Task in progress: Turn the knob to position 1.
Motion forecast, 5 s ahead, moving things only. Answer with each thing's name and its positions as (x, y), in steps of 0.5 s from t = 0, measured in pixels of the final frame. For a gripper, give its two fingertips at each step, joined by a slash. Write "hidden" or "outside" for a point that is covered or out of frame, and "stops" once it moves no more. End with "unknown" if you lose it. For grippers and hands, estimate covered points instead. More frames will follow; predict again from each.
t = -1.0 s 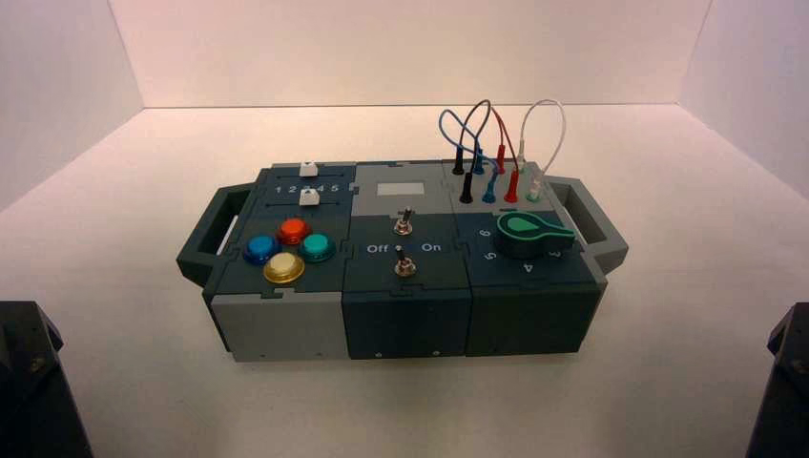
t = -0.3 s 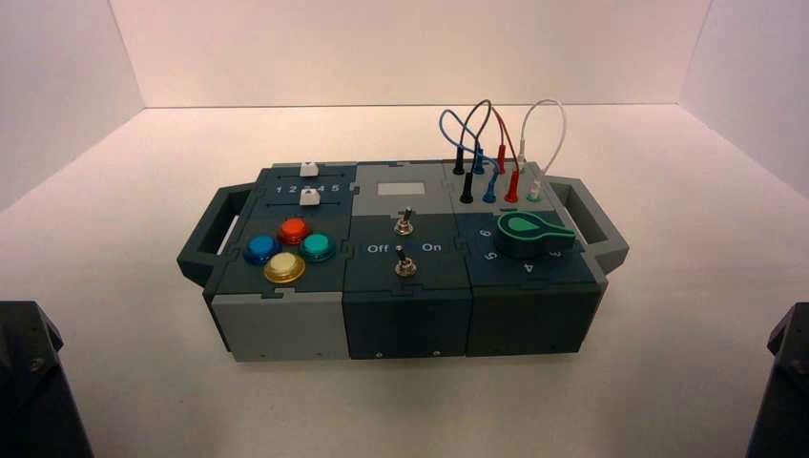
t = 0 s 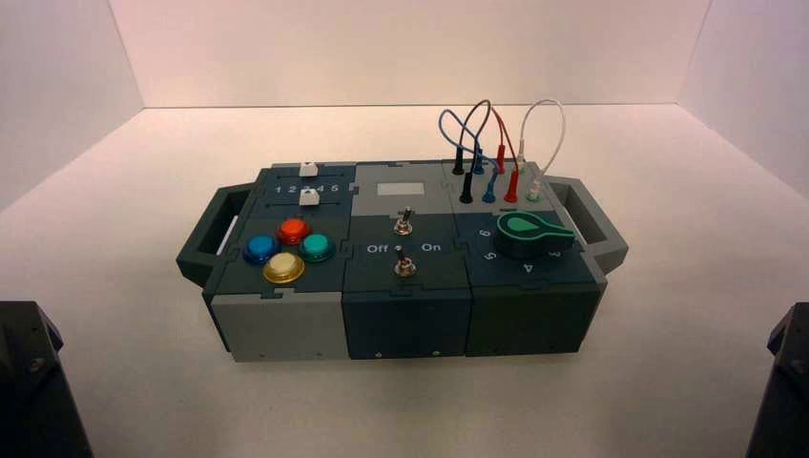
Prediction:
robot's left gripper: outside (224, 6)/(224, 6) (312, 68)/(312, 68) (329, 96)/(329, 96) (331, 104)/(331, 104) (329, 105)/(329, 105) (326, 111)/(326, 111) (321, 117)/(321, 117) (318, 120)/(318, 120) (317, 121)/(317, 121) (318, 129)/(318, 129)
robot's right gripper: outside (641, 47)/(641, 47) (609, 143)/(609, 143) (590, 210)/(590, 211) (591, 252)/(591, 252) (584, 250)/(584, 250) (573, 244)/(573, 244) (556, 226)/(556, 226) (547, 216)/(547, 216) (536, 204)/(537, 204) (530, 199)/(530, 199)

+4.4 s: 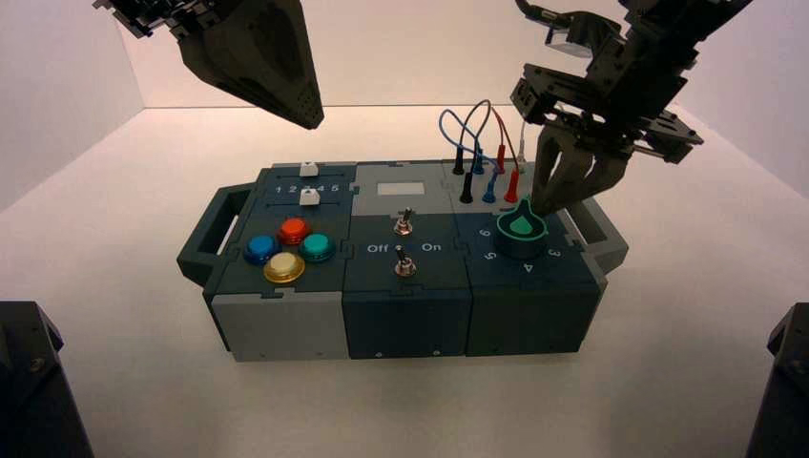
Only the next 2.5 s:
robot's right gripper: (538, 208)/(539, 208) (532, 201)/(532, 201) (525, 196)/(525, 197) stops

